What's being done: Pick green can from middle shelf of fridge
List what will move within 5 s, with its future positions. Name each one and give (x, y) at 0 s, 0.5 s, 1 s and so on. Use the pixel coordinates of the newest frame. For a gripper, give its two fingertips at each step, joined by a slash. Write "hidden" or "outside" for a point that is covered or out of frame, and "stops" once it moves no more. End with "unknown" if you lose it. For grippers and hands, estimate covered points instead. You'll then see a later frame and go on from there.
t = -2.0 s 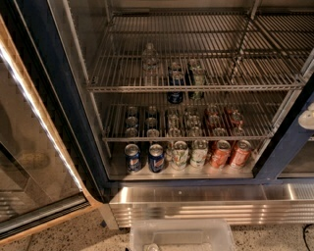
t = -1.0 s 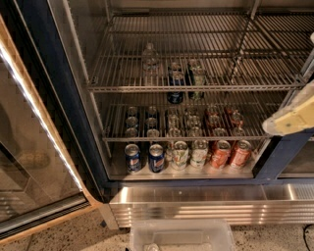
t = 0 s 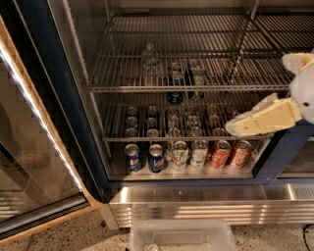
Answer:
robot gripper: (227, 127)/(284, 59) (201, 136)/(263, 84) (178, 144)/(244, 104) (168, 143)/(232, 111) (163, 142)/(227, 112) (181, 134)/(246, 116) (204, 136)/(275, 124) (194, 138)/(258, 125) (196, 138)/(259, 127) (197, 134)/(260, 125) (195, 129)/(257, 120)

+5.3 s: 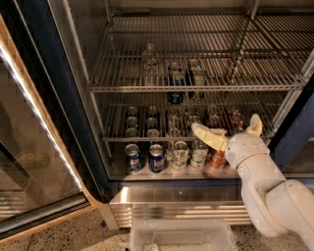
robot gripper: (193, 126)/(256, 116) (190, 118)/(251, 107) (187, 112)/(248, 101) (189, 109)/(247, 99) (188, 106)/(245, 97) (189, 102)/(241, 93) (187, 102)/(243, 93) (187, 99)/(242, 90) (187, 95)/(240, 87) (187, 92)/(238, 84) (189, 90)/(235, 82)

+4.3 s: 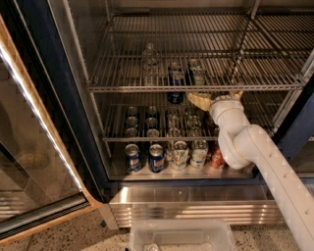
robot gripper: (187, 93)/(239, 85) (188, 91)/(236, 83) (190, 88)/(232, 80) (189, 86)/(227, 78) (186, 85)/(223, 76) (188, 84)/(220, 76) (188, 82)/(215, 75) (187, 80)/(212, 74) stops

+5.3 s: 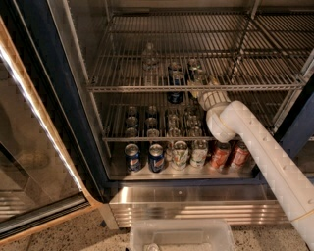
green can: (199, 85) (202, 86) (204, 87) (206, 89) (209, 92) (210, 96) (211, 100) (212, 104) (215, 107) (218, 110) (221, 112)
robot gripper: (188, 81)/(210, 76) (191, 82)/(213, 77) (193, 83)/(216, 78) (194, 85)/(218, 80) (197, 89)/(221, 84) (198, 94)/(223, 89) (199, 96)/(224, 92) (201, 99)/(226, 95) (203, 102)/(229, 98) (206, 104)/(232, 101) (209, 105)/(235, 104)

